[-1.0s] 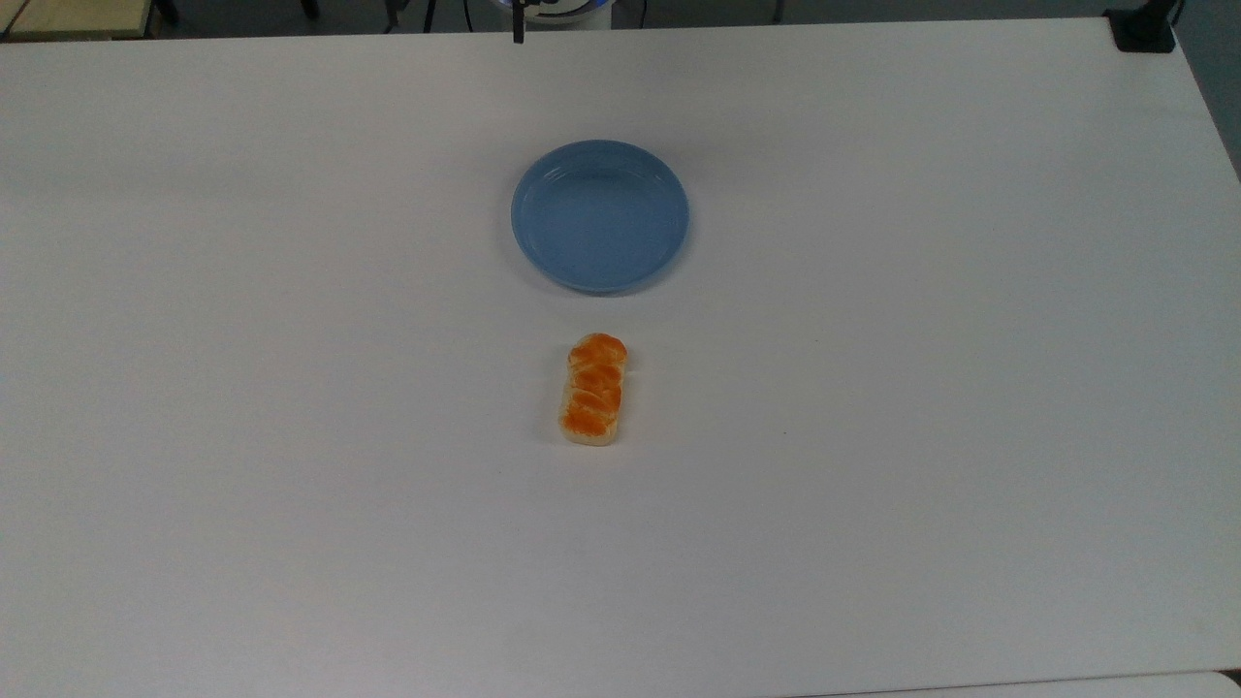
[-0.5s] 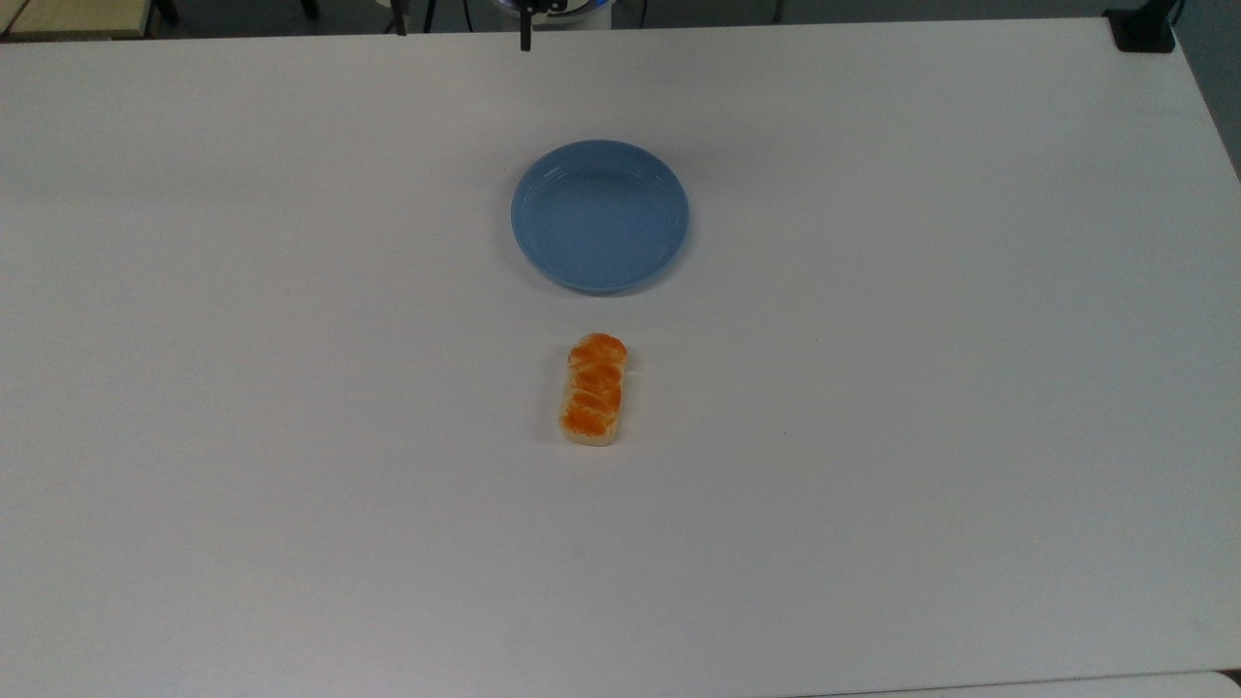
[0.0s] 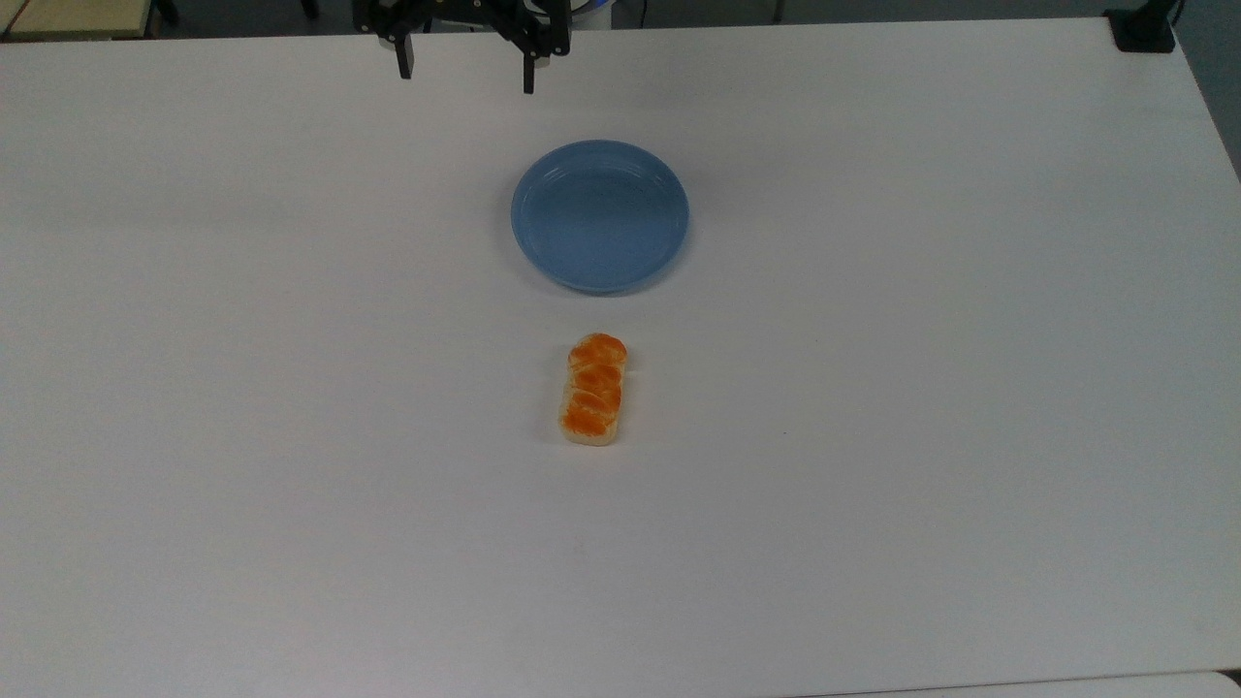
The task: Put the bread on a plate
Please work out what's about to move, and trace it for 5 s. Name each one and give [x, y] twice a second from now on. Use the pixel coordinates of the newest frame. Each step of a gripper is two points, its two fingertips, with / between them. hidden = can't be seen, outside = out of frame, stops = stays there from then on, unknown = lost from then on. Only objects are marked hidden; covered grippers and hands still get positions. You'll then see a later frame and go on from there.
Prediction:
golden bread roll: [593, 390] [593, 390] [593, 390] [593, 390] [593, 393] [589, 359] [578, 240] [591, 194] [606, 209] [613, 217] [613, 217]
gripper: [414, 74]/[523, 87] [442, 184]/[544, 194] [496, 330]/[587, 334] [539, 380]/[624, 392] [566, 397]/[615, 405] [569, 378]/[613, 381] [554, 242]/[597, 240] [567, 195]/[608, 193] [589, 224]/[634, 223] [573, 223]/[652, 219] [518, 145]/[614, 147]

